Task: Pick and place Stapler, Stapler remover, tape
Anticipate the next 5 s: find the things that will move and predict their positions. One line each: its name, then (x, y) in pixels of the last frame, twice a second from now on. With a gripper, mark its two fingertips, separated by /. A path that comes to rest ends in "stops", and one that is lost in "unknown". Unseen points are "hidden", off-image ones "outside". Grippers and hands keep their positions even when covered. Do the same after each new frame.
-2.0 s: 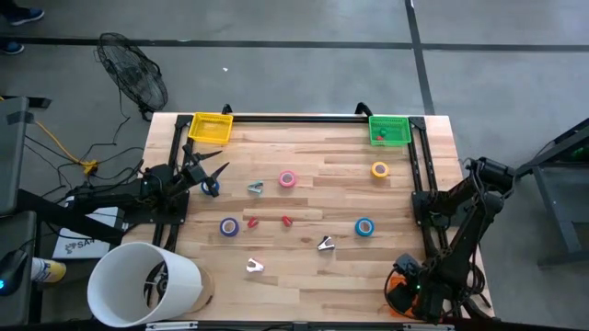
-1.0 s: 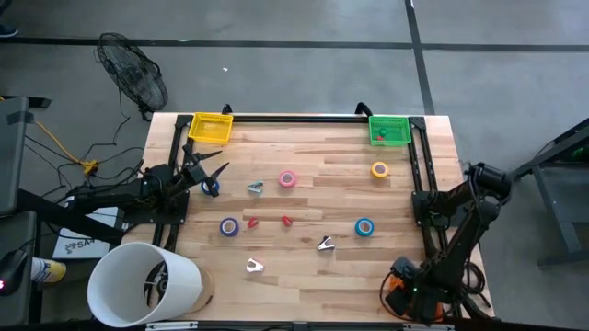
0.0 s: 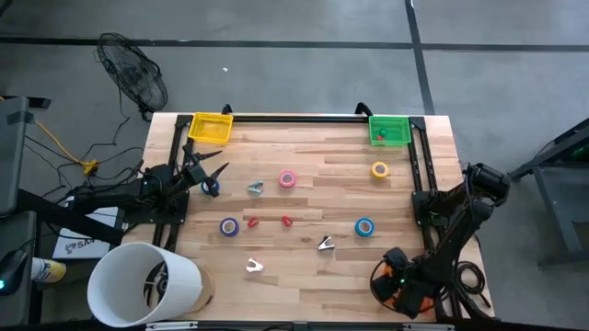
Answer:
orange plastic basket: (408, 290) (407, 289) (406, 289) (403, 286) (400, 283) stops

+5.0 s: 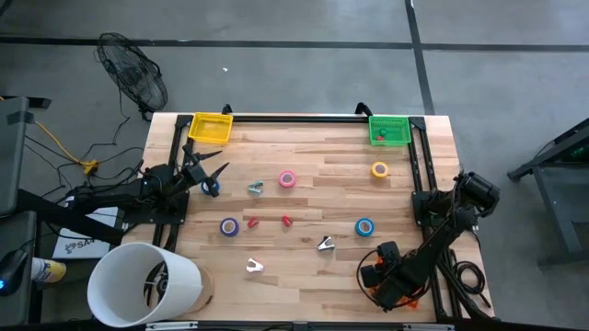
robot's right gripper: (383, 270)/(388, 269) (387, 275)/(390, 274) (382, 263)/(384, 262) (393, 205)/(396, 204) (398, 159)/(400, 158) (390, 131)/(392, 130) (392, 124)/(394, 122) (387, 124)/(389, 123) (387, 127)/(389, 126) stops

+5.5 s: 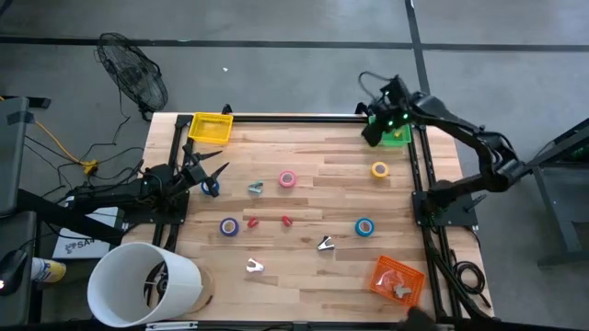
robot's right gripper: (360, 137)/(366, 130) (342, 183)/(340, 170) (333, 223)/(327, 207) (327, 249)/(319, 233) (331, 251)/(324, 236) (332, 249)/(325, 234) (333, 249)/(325, 238) (330, 246)/(327, 241) (346, 243)/(346, 238) (379, 265)/(381, 261) (390, 279)/(393, 274)

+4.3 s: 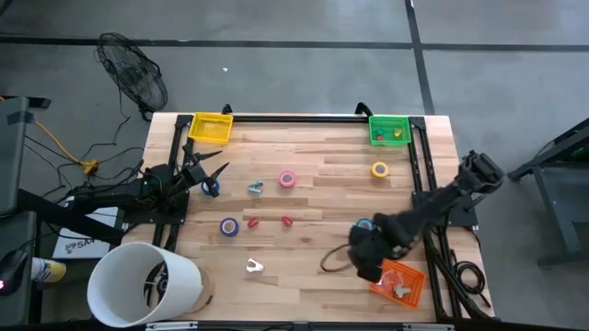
robot's left gripper: (223, 152)/(229, 162) (223, 152)/(229, 162) (223, 152)/(229, 162) (223, 152)/(229, 162) (222, 151)/(229, 161) (225, 155)/(231, 166) (226, 157)/(231, 168) (229, 163)/(233, 174) stops
robot's right gripper: (370, 256)/(371, 251) (387, 275)/(390, 270) (392, 283)/(395, 279) (391, 286)/(396, 279) (398, 287)/(407, 276) (394, 275)/(402, 261) (365, 239)/(373, 226) (360, 231)/(368, 220) (357, 233)/(365, 223) (351, 237)/(359, 227) (352, 228)/(353, 226)

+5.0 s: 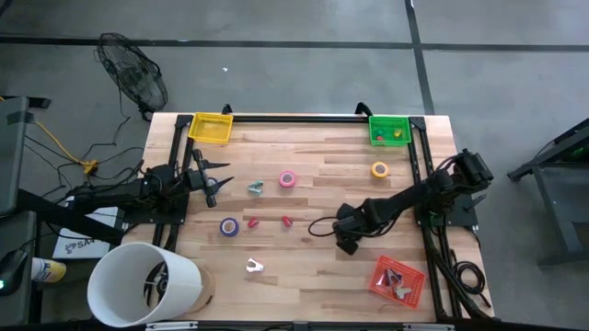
light blue tape roll: hidden (335, 201) (298, 190) (280, 190) (277, 192) (276, 191) stops
robot's left gripper: (230, 165)/(234, 176) (230, 165)/(233, 177) (236, 164)/(239, 177) (260, 164)/(261, 177) (273, 167)/(273, 180) (273, 170)/(273, 183) (273, 169)/(273, 183) (273, 167)/(273, 181) (273, 170)/(274, 183) (275, 170)/(275, 181) (275, 176)/(275, 178)
robot's right gripper: (352, 228)/(353, 226) (331, 206)/(332, 205) (289, 194)/(289, 193) (282, 201)/(281, 199) (278, 200)/(278, 198) (278, 197)/(278, 195) (278, 186)/(278, 185) (278, 190)/(278, 188) (279, 201)/(278, 199) stops

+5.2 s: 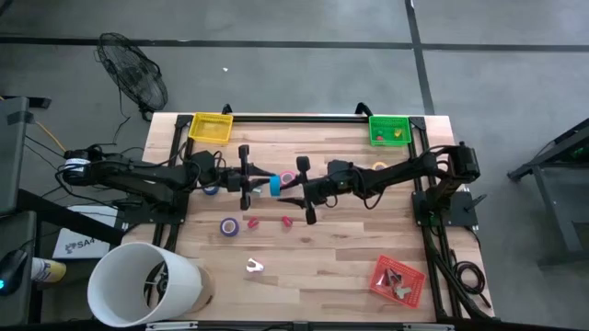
light blue tape roll: (275, 186) (266, 147) (246, 129) (227, 125) (215, 125) hidden hidden hidden hidden hidden hidden
robot's left gripper: (275, 175)/(275, 177) (261, 140)/(262, 141) (239, 122)/(240, 123) (219, 121)/(220, 122) (209, 123)/(211, 124) (208, 123)/(209, 124) (209, 121)/(214, 125) (209, 121)/(217, 126) (211, 120)/(219, 126) (212, 118)/(220, 124) (215, 124)/(222, 131)
robot's right gripper: (278, 198)/(277, 189) (287, 162)/(295, 149) (295, 157)/(303, 145) (294, 163)/(301, 151) stops

